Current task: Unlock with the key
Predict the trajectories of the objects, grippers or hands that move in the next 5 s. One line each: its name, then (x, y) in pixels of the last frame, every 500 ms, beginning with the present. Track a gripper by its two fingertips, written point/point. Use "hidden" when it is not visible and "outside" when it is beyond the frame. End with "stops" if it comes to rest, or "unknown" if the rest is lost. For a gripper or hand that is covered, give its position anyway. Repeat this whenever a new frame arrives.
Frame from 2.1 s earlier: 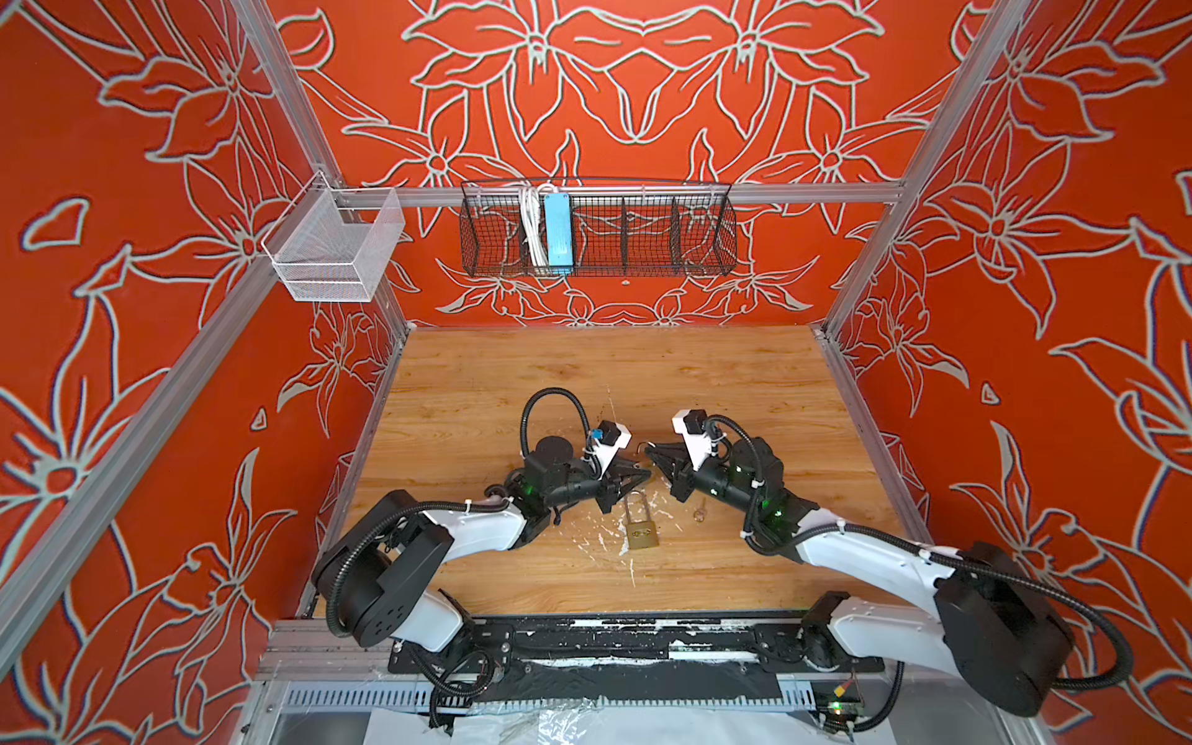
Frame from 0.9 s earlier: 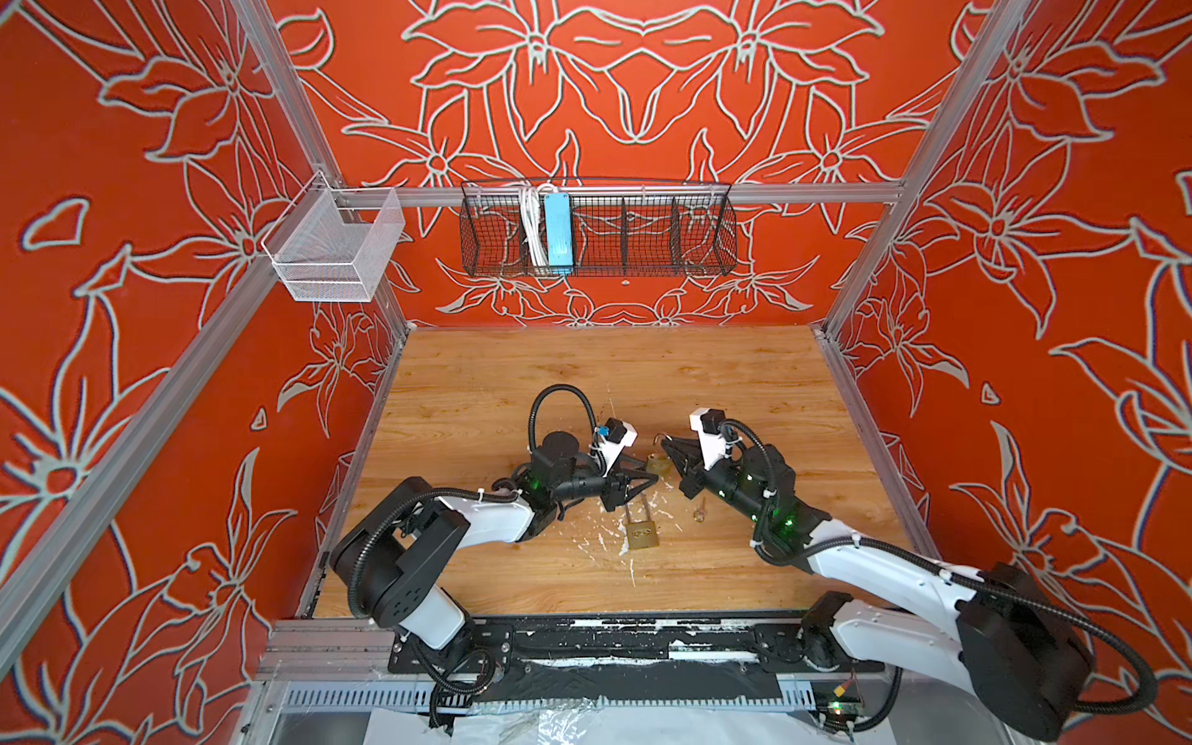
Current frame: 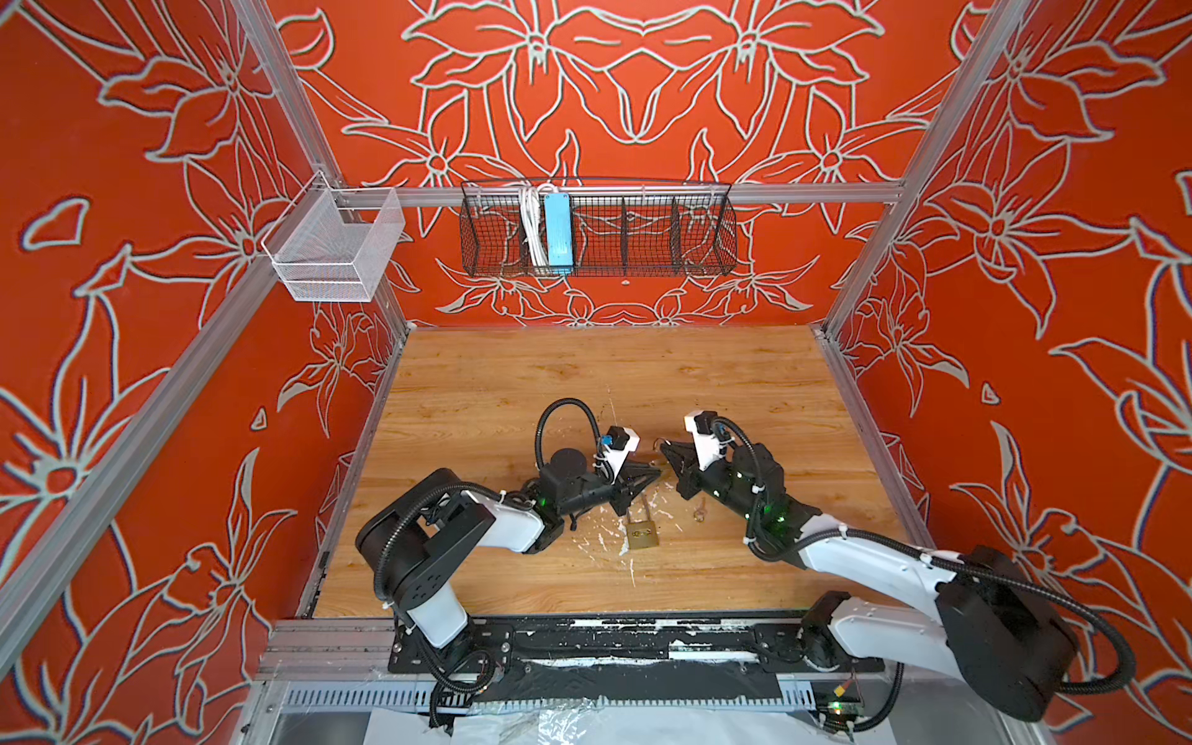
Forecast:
small brass padlock: (659, 458) (642, 456) (651, 467) (644, 468) (644, 469) (646, 465) (639, 458) (619, 441) (615, 434) (617, 433) (628, 392)
robot's left gripper: (655, 469)/(658, 473) (633, 463)/(637, 466) (639, 482)/(640, 486) (633, 479)/(634, 484) (632, 478)/(634, 483) (635, 480)/(636, 485) (630, 468)/(632, 472) (604, 452)/(608, 455) (600, 449)/(604, 451) (611, 449)/(614, 451) (622, 404)/(626, 404)
robot's right gripper: (663, 445)/(665, 443) (680, 428)/(710, 420) (662, 442)/(681, 427) (646, 453)/(656, 436) (638, 456)/(645, 439) (638, 453)/(649, 438) (649, 444)/(669, 433) (651, 442)/(675, 429) (668, 440)/(707, 425) (638, 458)/(671, 433) (644, 446)/(680, 424)

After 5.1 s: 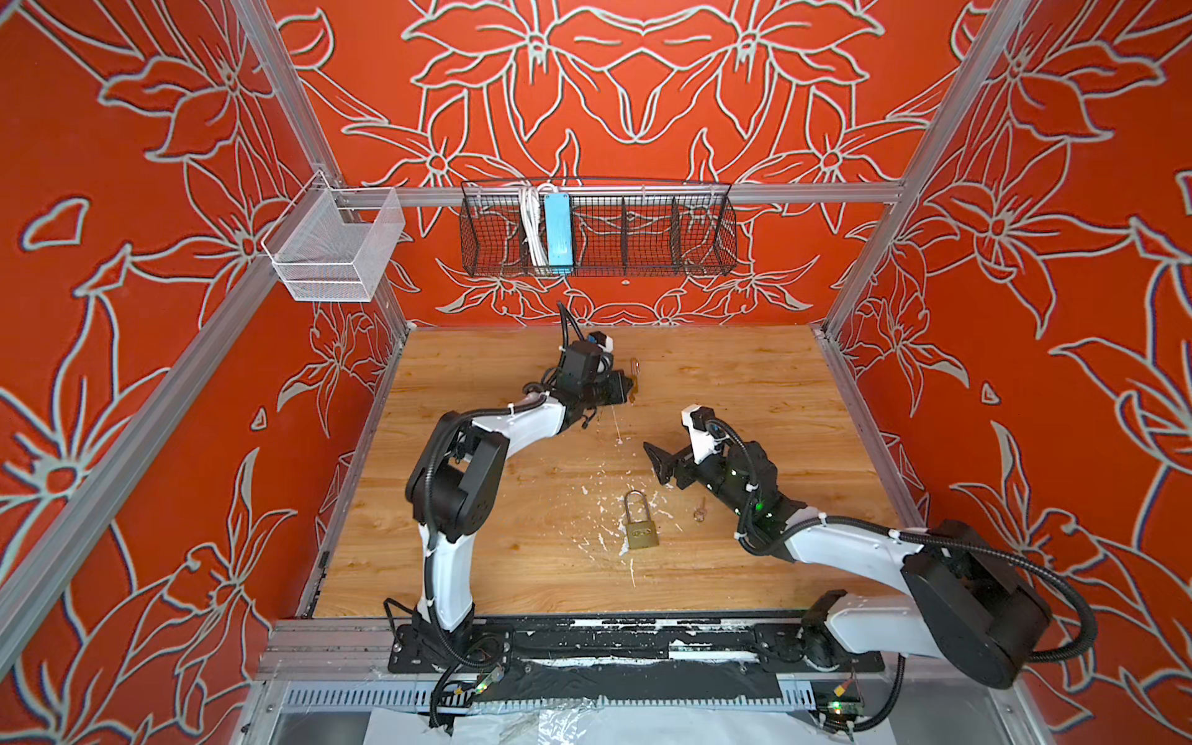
small brass padlock: (631, 378) (614, 381) (600, 382) hidden hidden hidden (594, 386) stops
robot's left gripper: (626, 383)/(630, 383) (610, 389)/(613, 387) (591, 385)/(597, 381) (560, 379)/(596, 376) (581, 424)/(624, 437) (606, 457)/(640, 478) (591, 450)/(628, 468) stops
robot's right gripper: (645, 444)/(681, 422) (646, 443)/(683, 421) (646, 445)/(683, 424) (652, 439)/(691, 422) (686, 428)/(731, 428) (697, 491)/(734, 490) (696, 499)/(720, 498) (690, 508)/(712, 506) (699, 514)/(713, 513) (709, 515)/(713, 515) (692, 488)/(693, 487)

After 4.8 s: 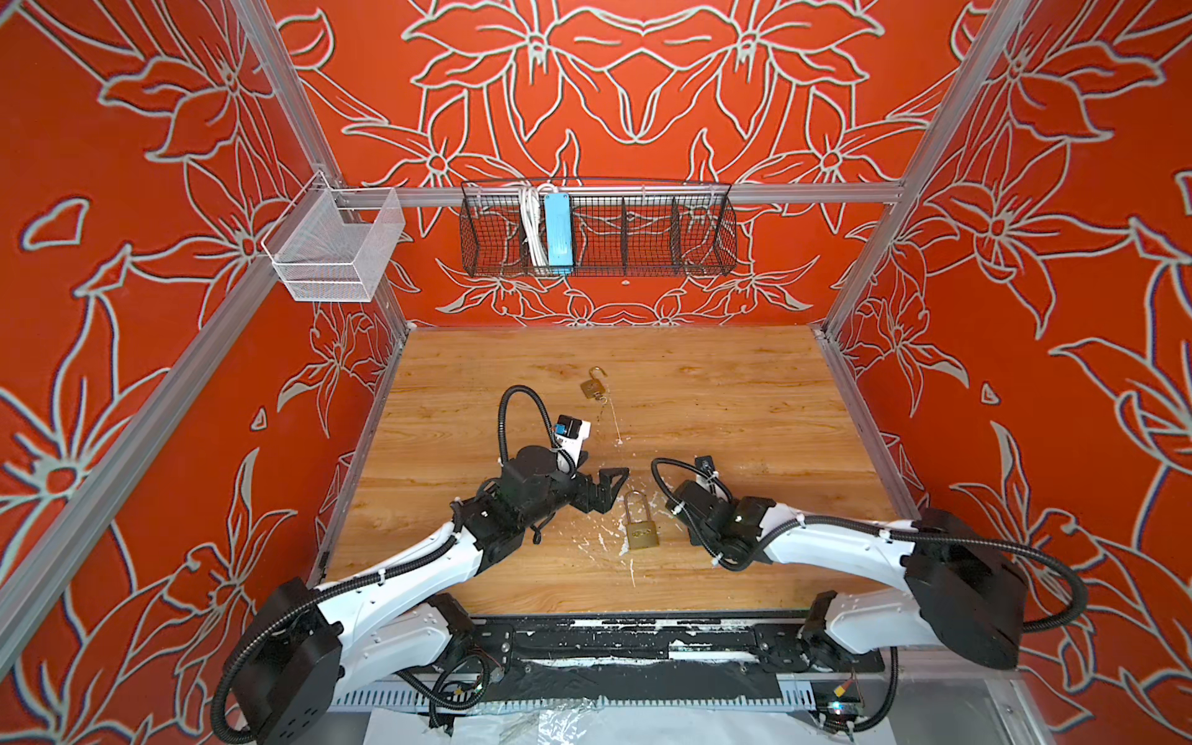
small silver key: hidden hidden hidden (633, 456) (626, 462) (616, 468) (613, 471) (613, 471) (614, 470) (609, 465) (627, 470)
robot's left gripper: (589, 455)/(627, 472) (583, 455)/(619, 477) (601, 466)/(621, 491) (612, 470)/(627, 493) (611, 469)/(627, 491) (607, 465)/(621, 482) (606, 466)/(617, 479) (606, 467)/(614, 475) (613, 475)/(614, 476) (603, 465)/(604, 466) (623, 486)/(624, 487)
robot's right gripper: (709, 510)/(710, 510) (671, 447)/(672, 446) (638, 445)/(639, 444) (640, 451)/(641, 450) (627, 459)/(628, 458) (616, 468)/(617, 467) (613, 471)/(613, 470) (612, 472)/(612, 471) (614, 470)/(615, 468) (628, 464)/(645, 448) (678, 447)/(705, 433)

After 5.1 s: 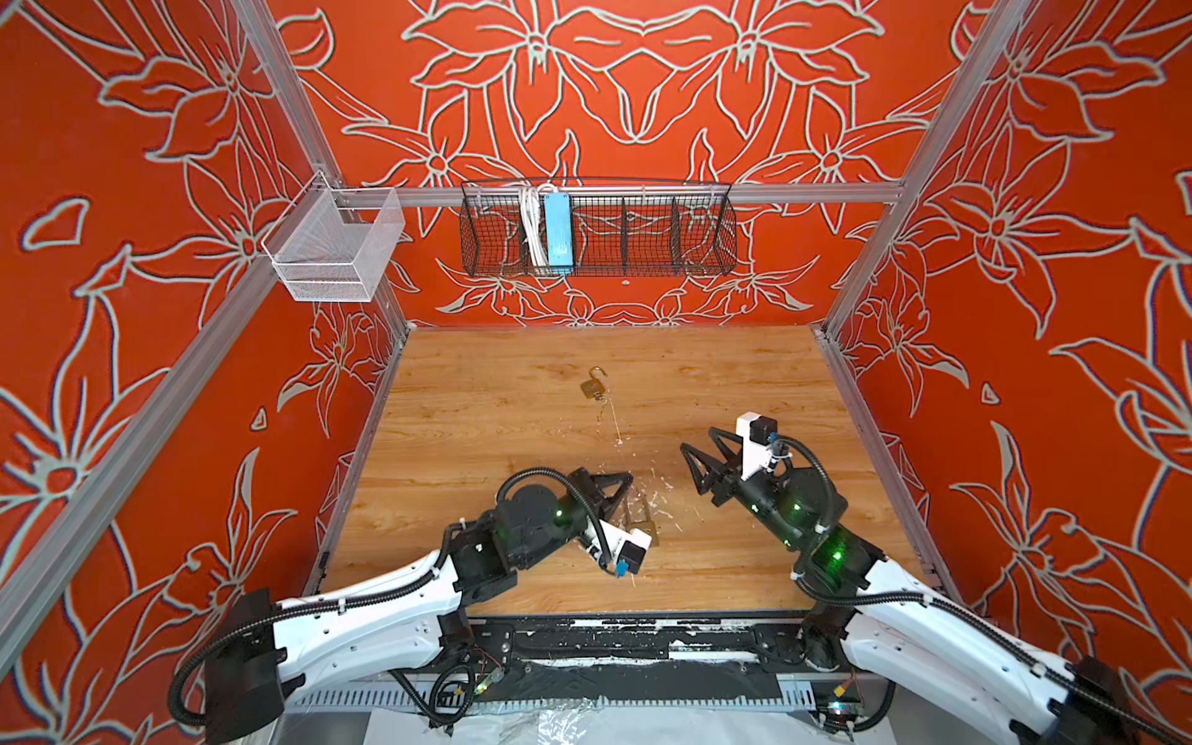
small silver key: (631, 471) (633, 464) (633, 464) (634, 468) (635, 473) (639, 470) (661, 437) (700, 422) (719, 417) (730, 413) (730, 413)
robot's left gripper: (631, 477)/(631, 478) (636, 467)/(635, 467) (636, 469)/(635, 469) (632, 463)/(631, 463) (632, 463)/(631, 463) (643, 465)/(616, 474) (588, 404)/(620, 457) (588, 476)/(634, 494) (606, 533)/(653, 524) (620, 535)/(665, 526) (620, 534)/(656, 525)
robot's right gripper: (681, 446)/(708, 431) (669, 474)/(683, 445) (644, 494)/(645, 462) (631, 495)/(629, 479) (632, 491)/(632, 487) (634, 481)/(634, 479) (656, 443)/(657, 441) (711, 424)/(713, 424) (719, 426)/(722, 426) (730, 424)/(733, 424) (730, 425)/(732, 426)

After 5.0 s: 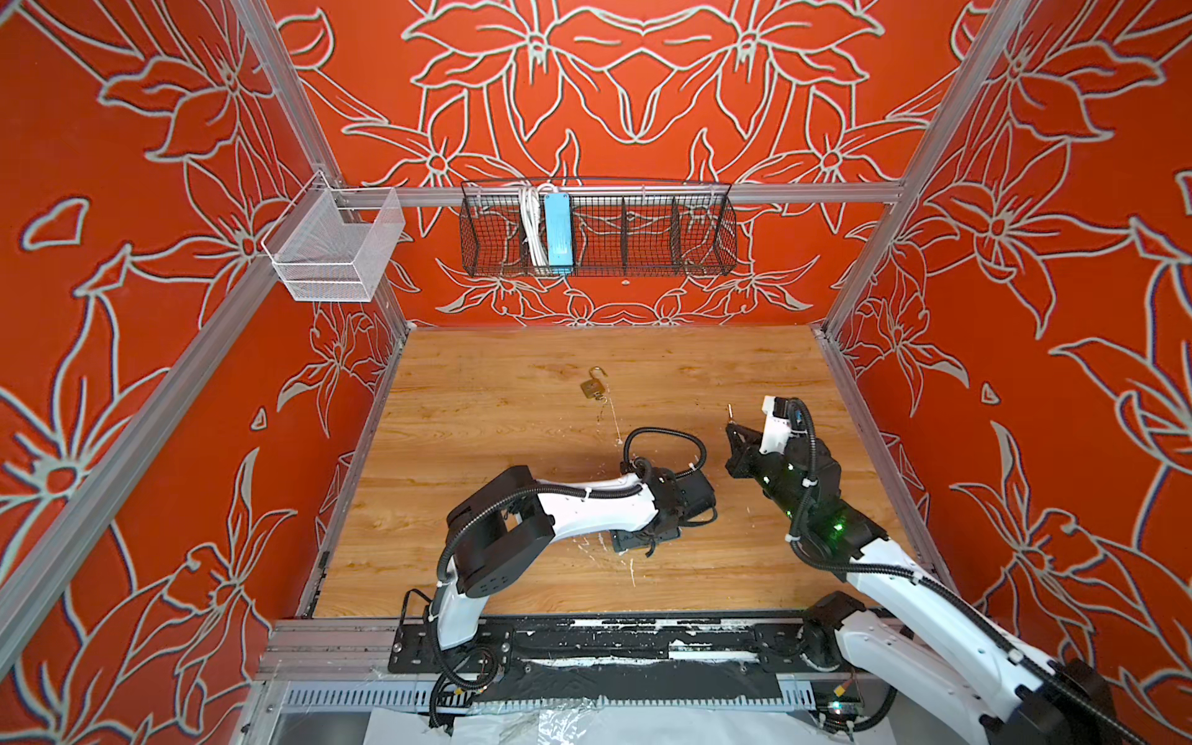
small silver key: (730, 413) (730, 413) (727, 415) (718, 418) (682, 431) (635, 453) (613, 461) (597, 468) (589, 473) stops
robot's left gripper: (620, 534)/(656, 525) (622, 536)/(657, 527) (629, 535)/(654, 529) (602, 496)/(628, 489) (570, 456)/(594, 452) (549, 459)/(568, 447) stops
robot's right gripper: (730, 425)/(732, 426) (730, 426)/(732, 426) (730, 426)/(732, 426) (727, 426)/(729, 426) (684, 435)/(686, 435) (634, 464)/(635, 463) (618, 469)/(620, 468) (603, 480)/(605, 479) (593, 484)/(595, 483) stops

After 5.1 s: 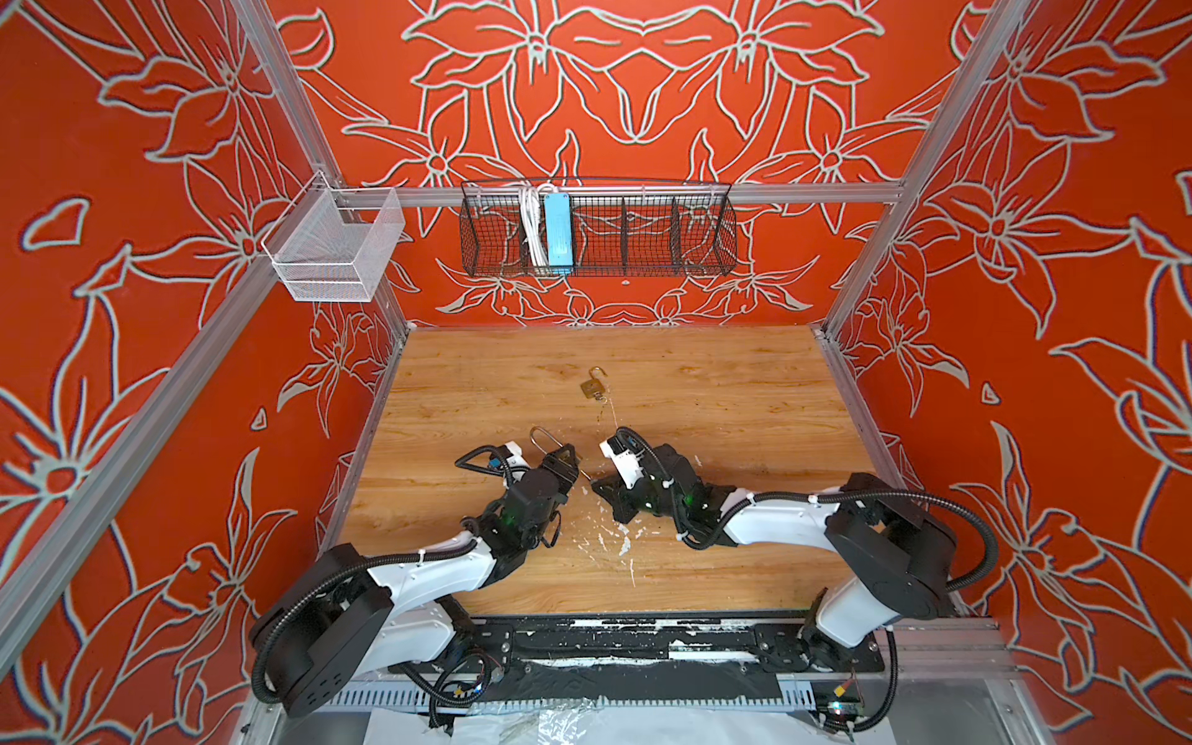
large long-shackle brass padlock: (555, 449) (557, 449) (558, 449) (561, 449) (563, 449) (566, 449) (569, 447) (580, 447) (588, 448) (587, 450) (568, 453)
robot's left gripper: (559, 464)/(570, 447) (562, 465)/(573, 449) (563, 465)/(574, 448) (565, 466)/(576, 449) (570, 465)/(581, 449) (573, 465)/(583, 448) (578, 464)/(588, 448) (582, 464)/(594, 449) (597, 467)/(610, 453) (597, 466)/(610, 452) (560, 468)/(573, 451)
robot's right gripper: (592, 488)/(594, 486) (592, 488)/(593, 486) (590, 487)/(592, 486) (592, 488)/(594, 486) (596, 486)/(598, 485) (598, 485)/(600, 484) (603, 479)/(605, 478) (604, 481)/(605, 480) (614, 480)/(615, 479) (615, 479)/(620, 476) (612, 467)/(632, 456)

